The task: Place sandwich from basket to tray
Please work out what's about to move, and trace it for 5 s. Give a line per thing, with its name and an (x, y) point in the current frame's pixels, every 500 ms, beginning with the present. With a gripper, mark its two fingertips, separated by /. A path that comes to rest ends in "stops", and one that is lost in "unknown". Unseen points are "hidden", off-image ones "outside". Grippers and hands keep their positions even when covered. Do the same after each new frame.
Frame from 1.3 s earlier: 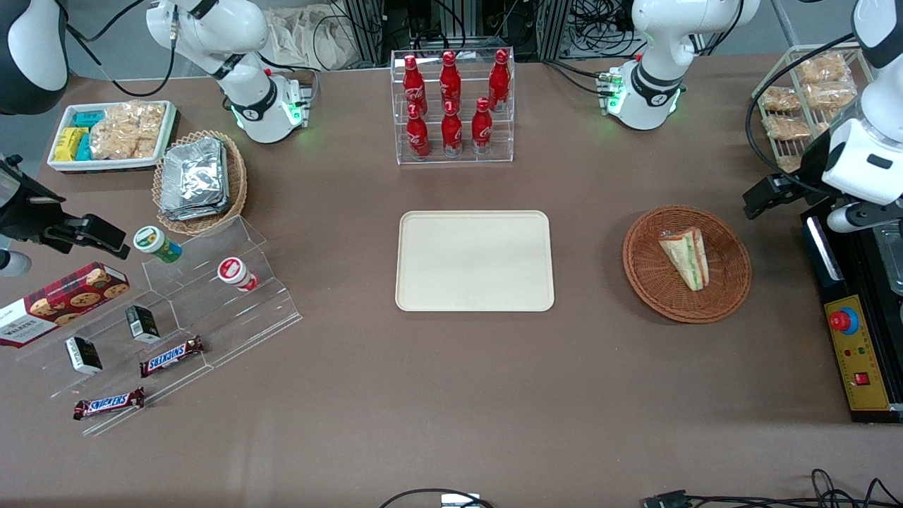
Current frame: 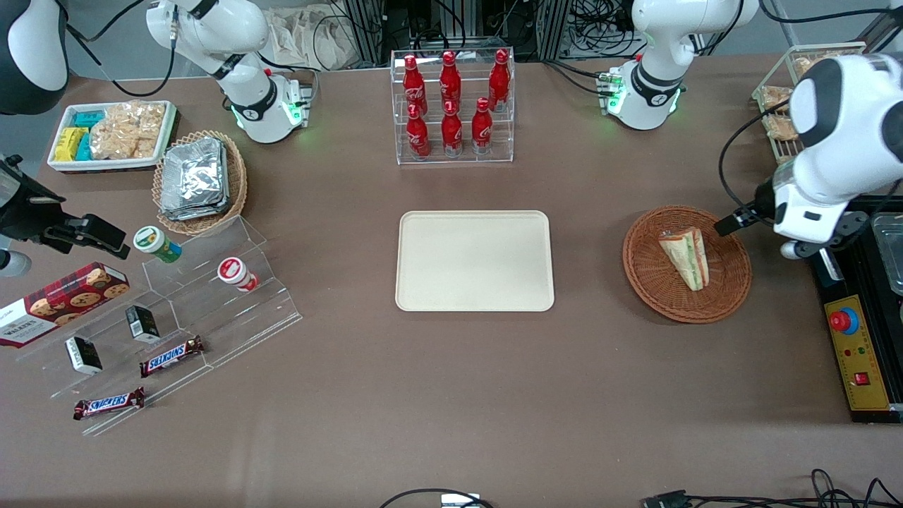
wrapped triangular sandwich: (686, 257) (686, 257) (686, 257) (695, 253) (716, 243) (761, 216) (652, 232) (542, 248) (527, 271) (523, 278) (523, 278)
right gripper: (720, 230)/(769, 231) (699, 241)/(739, 242) (678, 251)/(709, 253) (685, 248)/(710, 250) (710, 235)/(732, 238) (752, 203)/(777, 203) (643, 228)/(666, 228) (534, 253)/(555, 252) (517, 279)/(538, 278) (512, 286)/(536, 285) (538, 278)/(569, 278)

